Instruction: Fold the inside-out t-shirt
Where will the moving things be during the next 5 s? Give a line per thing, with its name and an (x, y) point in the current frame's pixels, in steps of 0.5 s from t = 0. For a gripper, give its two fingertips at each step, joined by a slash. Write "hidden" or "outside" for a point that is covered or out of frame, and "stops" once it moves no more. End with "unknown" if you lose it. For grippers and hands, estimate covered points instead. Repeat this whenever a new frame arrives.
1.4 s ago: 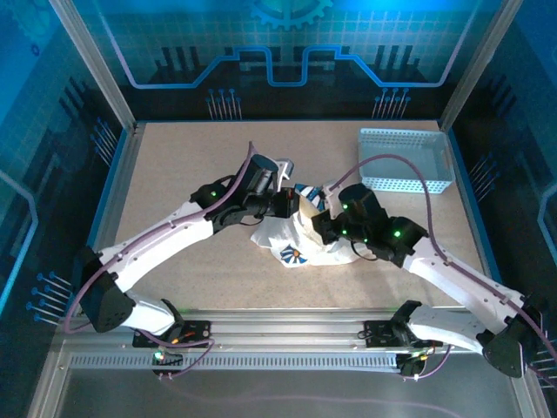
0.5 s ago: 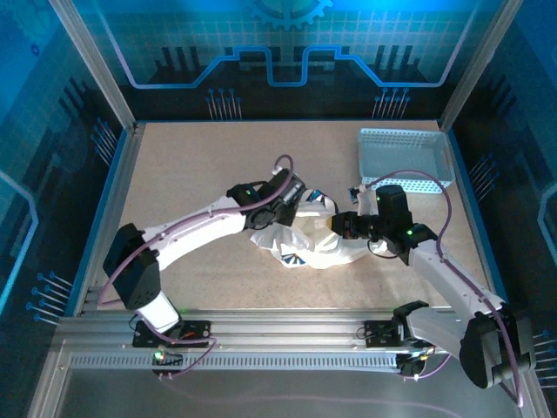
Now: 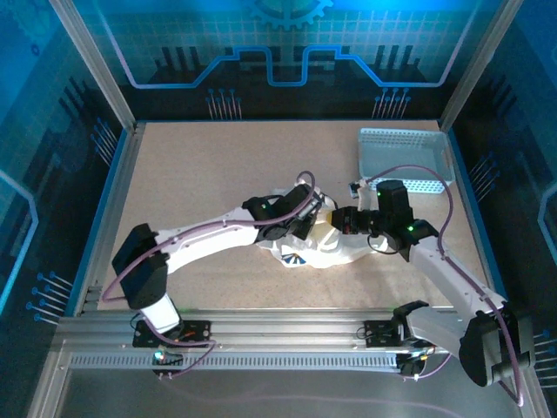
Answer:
robot's left gripper: (296, 214)/(307, 220) (292, 207)/(305, 212) (297, 207)/(310, 213) (299, 206)/(300, 207) (301, 209)/(302, 209) (302, 222)/(303, 223) (295, 226)/(296, 227) (287, 235)/(295, 240) (280, 231)/(292, 236) (288, 237)/(299, 244) (297, 231)/(307, 238)
robot's right gripper: (328, 217)/(329, 217) (330, 217)/(331, 217) (332, 216)/(335, 217) (333, 219)/(336, 219) (322, 211)/(334, 210) (314, 218)/(316, 217) (320, 214)/(320, 214) (323, 205)/(325, 205) (310, 237)/(323, 230) (307, 222)/(317, 218) (310, 208)/(324, 204)

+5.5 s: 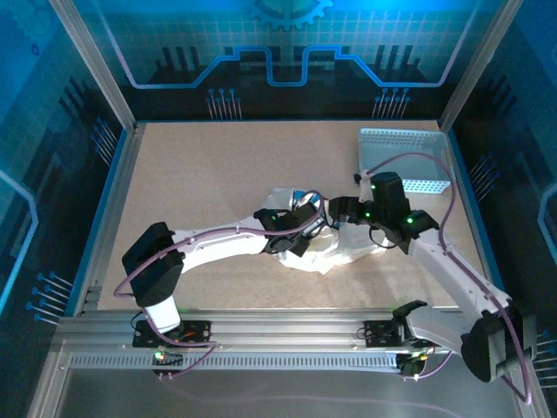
robot's left gripper: (291, 233)/(302, 240) (289, 234)/(302, 243) (287, 232)/(292, 235) (286, 225)/(292, 228) (290, 226)/(290, 226) (291, 218)/(291, 218) (285, 216)/(286, 216) (255, 191)/(255, 191) (276, 214)/(276, 214) (279, 214)/(279, 214) (266, 209)/(266, 209)
robot's right gripper: (332, 205)/(351, 205) (345, 205)/(366, 207) (342, 212)/(363, 214) (333, 219)/(354, 220) (331, 222)/(352, 222) (310, 246)/(326, 242) (319, 241)/(320, 241) (310, 246)/(311, 246) (305, 238)/(320, 229) (298, 234)/(307, 229) (301, 225)/(302, 224)

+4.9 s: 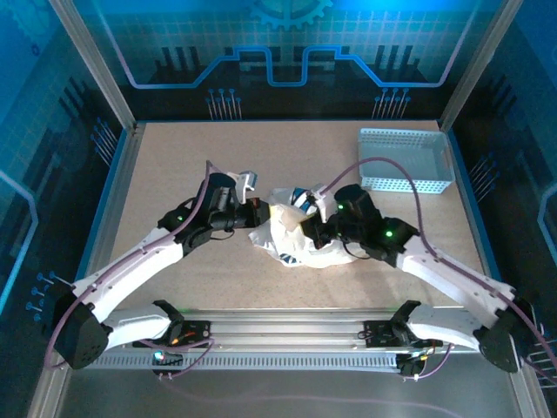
white t-shirt with blue print: (312, 228) (312, 228) (312, 227) (312, 227) (312, 227) (313, 228) (313, 228) (309, 224) (307, 220) (308, 222) (289, 207)
robot's left gripper: (271, 210)/(271, 210) (268, 212)/(268, 212) (271, 205)/(272, 205) (271, 206)/(272, 206) (274, 209)/(275, 209) (277, 215)/(277, 215) (274, 209)/(275, 209) (268, 181)/(268, 181) (294, 170)/(295, 170) (299, 174)/(300, 173) (251, 127)/(252, 126)
robot's right gripper: (301, 223)/(302, 223) (312, 225)/(321, 222) (304, 249)/(315, 242) (297, 245)/(311, 239) (297, 251)/(304, 248) (301, 256)/(302, 256) (307, 241)/(307, 241) (333, 221)/(333, 221) (316, 229)/(333, 224) (307, 232)/(323, 231) (269, 204)/(270, 204)

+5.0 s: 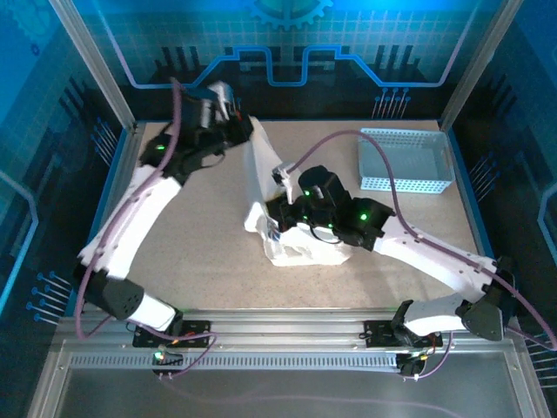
white t-shirt with blue print: (289, 207) (251, 205) (285, 247) (292, 256) (292, 256) (242, 232) (231, 233) (251, 249) (254, 248) (257, 246) (276, 235)
robot's left gripper: (250, 124)/(250, 124) (263, 85)/(263, 85) (321, 193)/(339, 193) (223, 221)/(248, 214) (252, 229)/(264, 226) (234, 177)/(234, 176) (292, 199)/(293, 199) (285, 219)/(308, 222) (257, 247)/(280, 250) (271, 257)/(278, 259) (236, 229)/(236, 229)
robot's right gripper: (268, 204)/(268, 203) (294, 183)/(295, 183) (363, 241)/(375, 244) (321, 223)/(344, 223) (306, 237)/(328, 236) (270, 205)/(290, 203) (289, 200)/(312, 197) (325, 223)/(351, 221) (291, 240)/(312, 232) (300, 227)/(300, 227) (350, 197)/(351, 197)

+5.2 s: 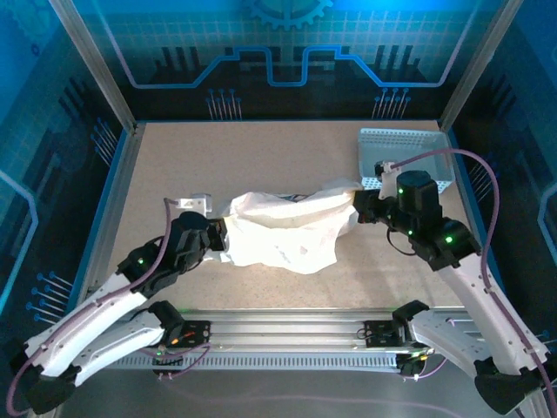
white t-shirt with blue print: (287, 228) (285, 235) (285, 235) (285, 236) (284, 236) (284, 236) (287, 236) (290, 237) (291, 238) stops
robot's left gripper: (222, 221)/(222, 221) (216, 237)/(231, 235) (243, 243)/(264, 235) (252, 244)/(263, 238) (249, 267)/(250, 267) (248, 271)/(249, 270) (238, 249)/(249, 245) (260, 231)/(282, 236) (273, 236)/(285, 239) (289, 242)/(290, 243) (286, 237)/(287, 237)
robot's right gripper: (355, 194)/(356, 194) (349, 211)/(370, 213) (307, 228)/(326, 222) (303, 230)/(323, 223) (283, 244)/(301, 234) (280, 239)/(282, 237) (287, 221)/(288, 220) (302, 220)/(302, 220) (301, 221)/(302, 220) (312, 214)/(323, 211) (304, 245)/(315, 240)

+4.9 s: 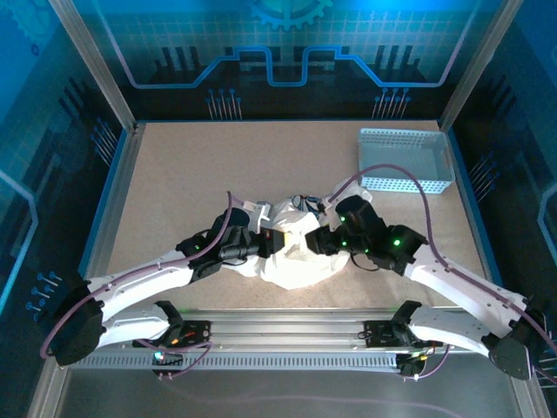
robot's left gripper: (286, 237)/(287, 237) (266, 241)/(273, 241) (238, 232)/(257, 233) (262, 250)/(280, 253) (268, 250)/(281, 252) (273, 248)/(273, 248) (263, 245)/(264, 245) (267, 246)/(268, 246) (261, 252)/(263, 253) (263, 250)/(263, 251) (246, 232)/(247, 232)
robot's right gripper: (308, 237)/(319, 231) (301, 242)/(313, 239) (299, 239)/(310, 235) (315, 231)/(330, 228) (324, 235)/(339, 233) (319, 241)/(334, 239) (282, 248)/(298, 239) (274, 251)/(284, 241) (280, 232)/(281, 232) (294, 224)/(294, 224) (294, 217)/(299, 216)

